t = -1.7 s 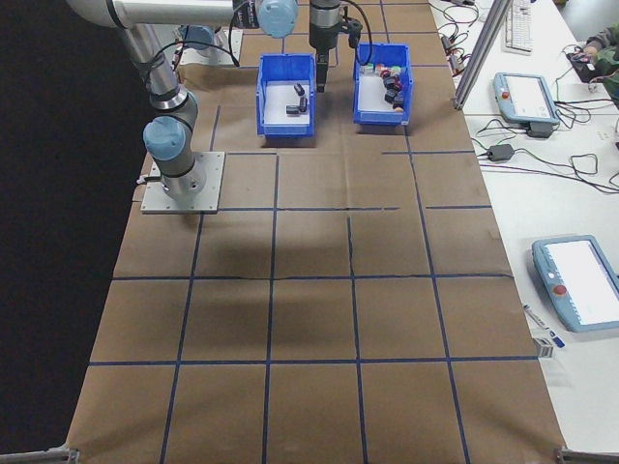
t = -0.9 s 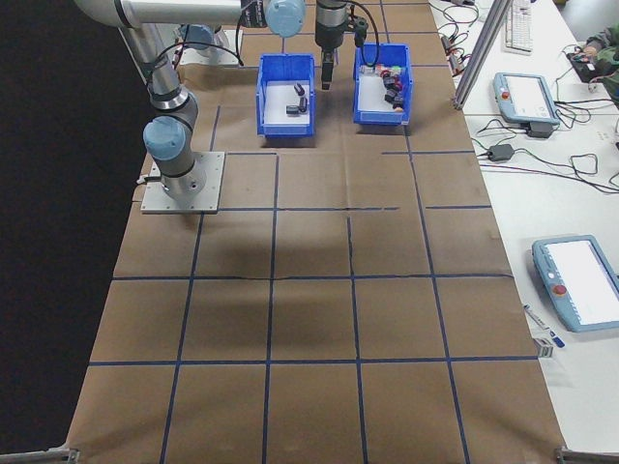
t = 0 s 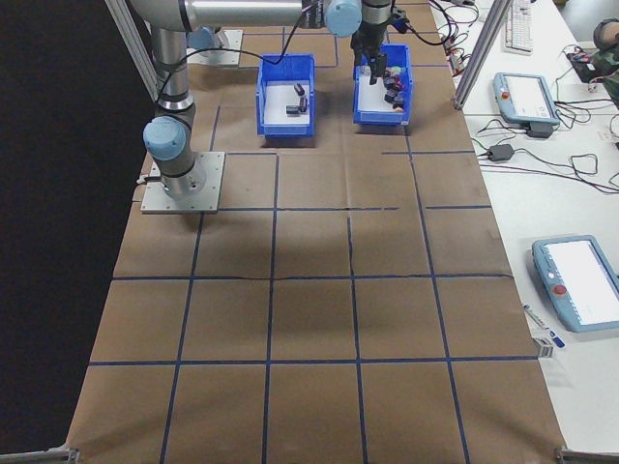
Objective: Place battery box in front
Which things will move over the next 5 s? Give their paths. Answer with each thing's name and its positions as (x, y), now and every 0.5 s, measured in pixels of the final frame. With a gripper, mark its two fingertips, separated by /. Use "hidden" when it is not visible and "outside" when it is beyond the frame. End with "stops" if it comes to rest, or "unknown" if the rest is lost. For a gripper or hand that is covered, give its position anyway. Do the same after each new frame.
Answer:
blue bin with black batteries: (286, 95) (286, 95) (286, 95) (286, 95) (286, 95) (286, 95) (286, 95) (288, 93) (295, 87) (315, 65) (336, 48)
blue bin with colored buttons: (382, 84) (382, 84) (382, 84) (382, 84) (382, 84) (384, 83) (386, 82) (404, 87) (422, 101) (404, 135) (386, 163)
right gripper: (371, 83)/(381, 75) (361, 66)/(378, 62) (350, 48)/(375, 48) (344, 51)/(371, 52) (340, 64)/(367, 65) (348, 65)/(367, 65) (358, 65)/(367, 65) (376, 69)/(382, 69) (392, 81)/(397, 81) (373, 114)/(378, 114) (354, 142)/(360, 141)
left gripper: outside outside (258, 35)/(283, 38) (253, 46)/(279, 48) (245, 63)/(272, 63) (247, 72)/(270, 72) (250, 81)/(268, 80) (256, 81)/(268, 81) (267, 73)/(272, 73) (286, 51)/(290, 50) (305, 35)/(310, 34)

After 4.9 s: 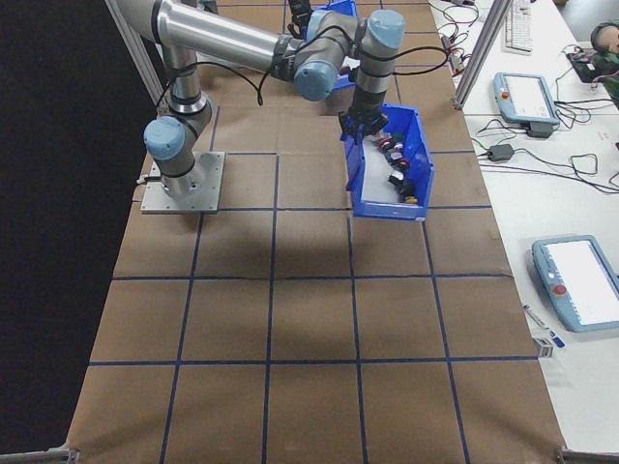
blue bin with black batteries: (332, 46) (353, 54) (373, 61) (391, 70) (389, 87) stops
blue bin with colored buttons: (389, 162) (373, 164) (358, 166) (343, 167) (328, 167) (317, 150) (306, 131) (296, 114) (296, 109) (296, 104) (296, 101)
right gripper: (357, 141)/(363, 140) (341, 143)/(347, 143) (325, 146)/(330, 146) (309, 148)/(315, 148) (296, 147)/(301, 147) (286, 130)/(291, 130) (277, 112)/(282, 112) (268, 95)/(273, 95) (268, 92)/(273, 92) (268, 88)/(273, 88) (267, 86)/(274, 86)
left gripper: (301, 33)/(306, 32) (322, 42)/(326, 41) (342, 52)/(347, 51) (361, 61)/(366, 60) (361, 68)/(366, 68) outside outside outside outside outside outside

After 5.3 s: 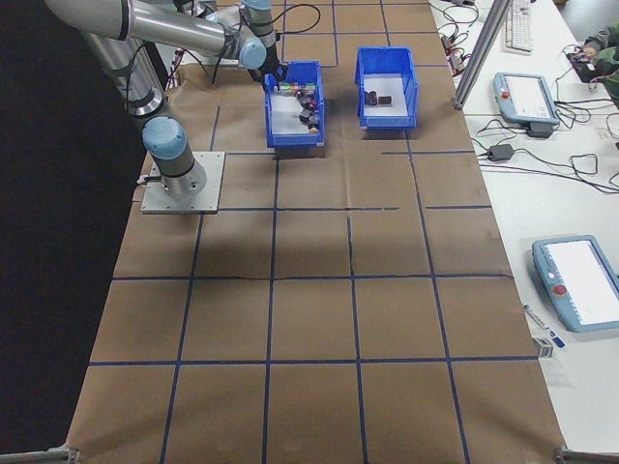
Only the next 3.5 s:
right gripper: (264, 91)/(278, 90) (267, 74)/(291, 73) (292, 69)/(313, 65) (335, 75)/(341, 64) (341, 80)/(344, 68) (339, 85)/(341, 73) (338, 88)/(339, 76) (338, 90)/(339, 78)

